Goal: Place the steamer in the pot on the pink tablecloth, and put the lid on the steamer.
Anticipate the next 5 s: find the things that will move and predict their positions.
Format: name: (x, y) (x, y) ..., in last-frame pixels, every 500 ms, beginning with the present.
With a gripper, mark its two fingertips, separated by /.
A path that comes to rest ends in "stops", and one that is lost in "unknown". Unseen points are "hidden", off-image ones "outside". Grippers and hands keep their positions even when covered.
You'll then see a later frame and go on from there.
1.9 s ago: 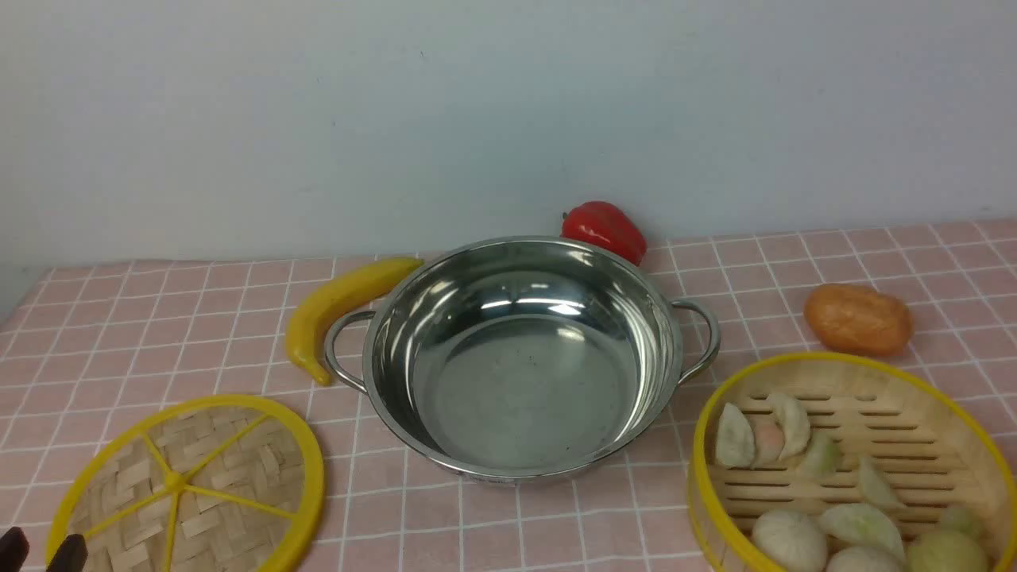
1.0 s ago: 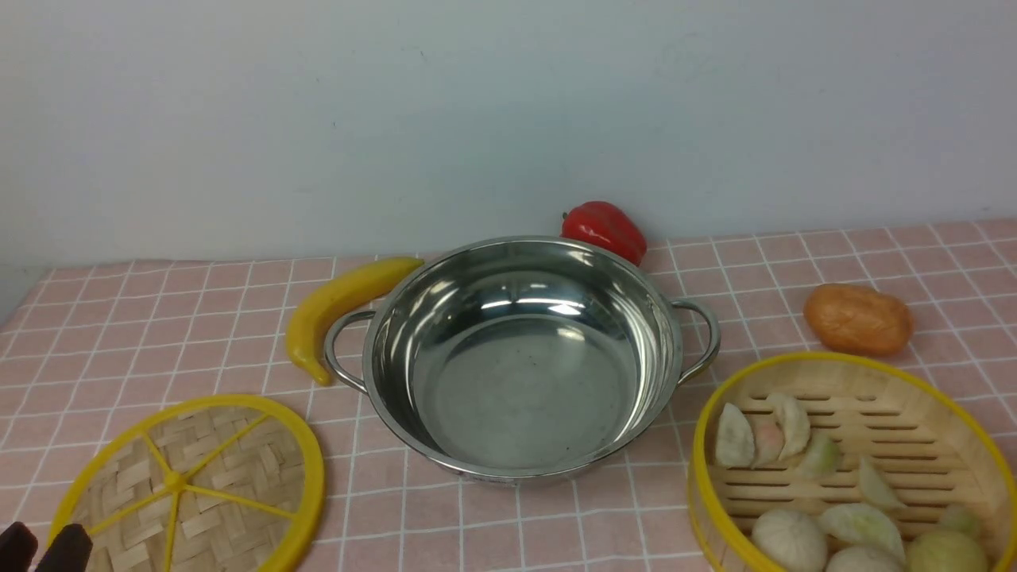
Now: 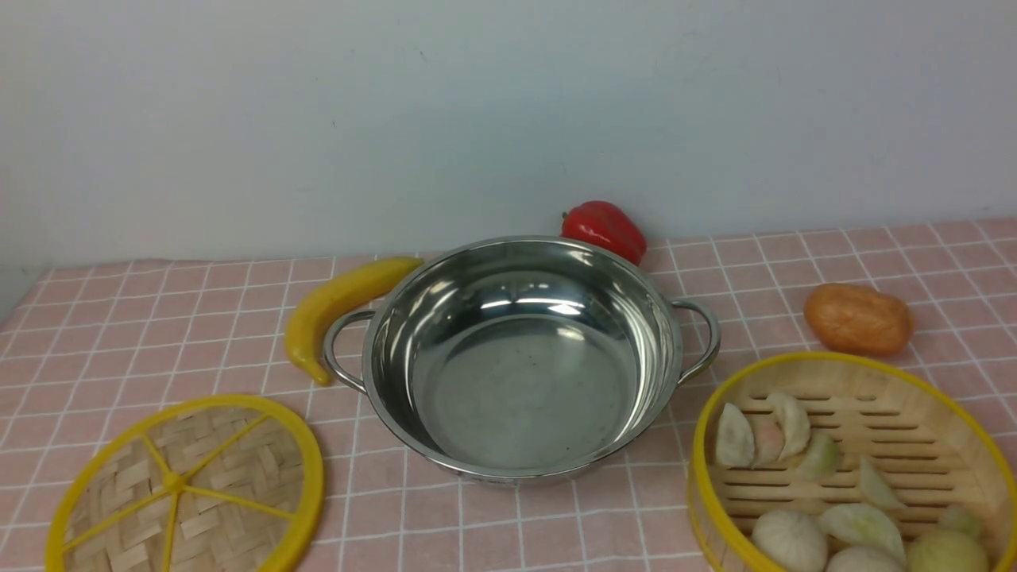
yellow-rimmed bamboo steamer with dumplings: (858, 489) (858, 489) (858, 489) (858, 489) (858, 489) (861, 494) (875, 503) (861, 479) (612, 273) (551, 264) (538, 304)
robot's left gripper: outside outside (11, 298)/(64, 306) (119, 441)/(161, 449) stops
robot's right gripper: outside outside outside outside (978, 429)/(1015, 424) (977, 458)/(988, 456) outside outside (755, 209)/(763, 208) (626, 280)/(633, 279) (628, 310)/(635, 308)

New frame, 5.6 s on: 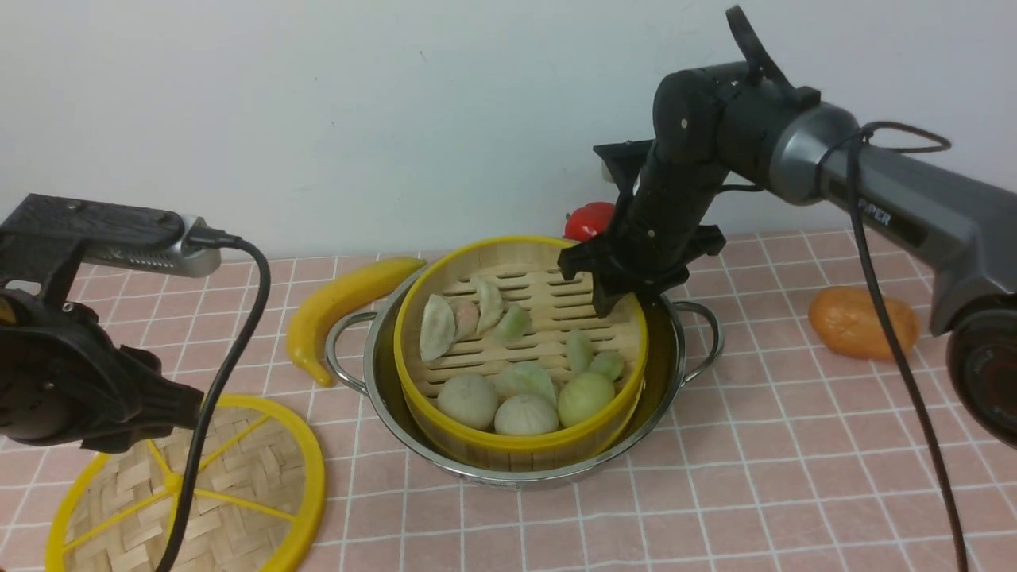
yellow-rimmed woven bamboo lid: (184, 496) (184, 496) (184, 496) (184, 496) (295, 431) (406, 365) (516, 300) (515, 337) stops
robot's left gripper: (126, 409)/(167, 416) (117, 432)/(158, 436) (129, 452)/(167, 449) (161, 484)/(196, 481) (162, 486)/(181, 485) (209, 275)/(228, 279) (504, 261)/(519, 269) (512, 298)/(526, 307) stops
robot's right gripper: (600, 309)/(632, 304) (627, 236)/(666, 226) outside outside outside outside outside outside outside outside outside

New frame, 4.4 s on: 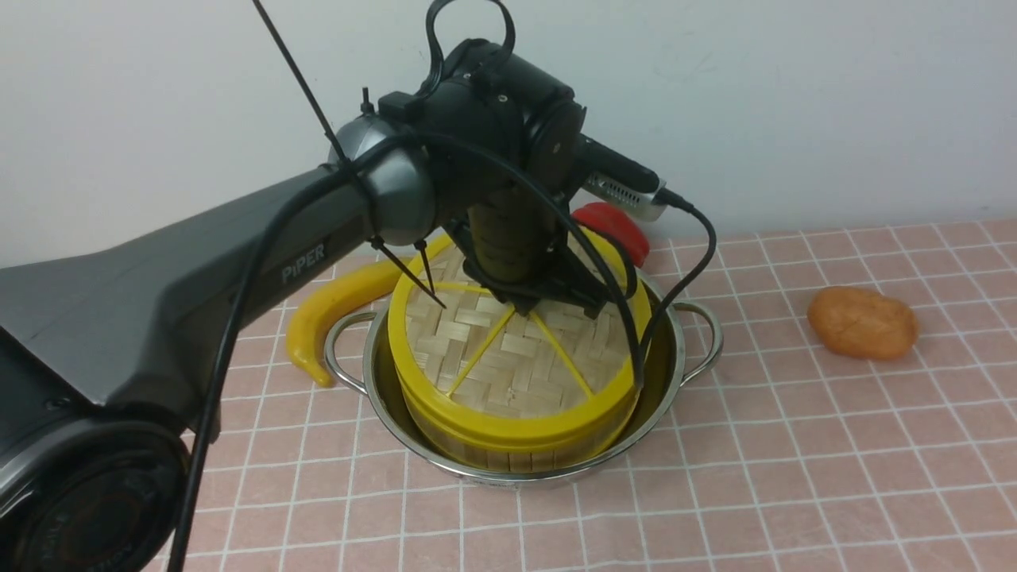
robot's left gripper: (514, 291)/(528, 300) (511, 293)/(526, 301) (513, 301)/(527, 309) (469, 78)/(536, 111) outside (27, 354)/(27, 354) (115, 444)/(116, 444) (43, 408)/(48, 412) outside outside/(11, 568) outside/(14, 568)

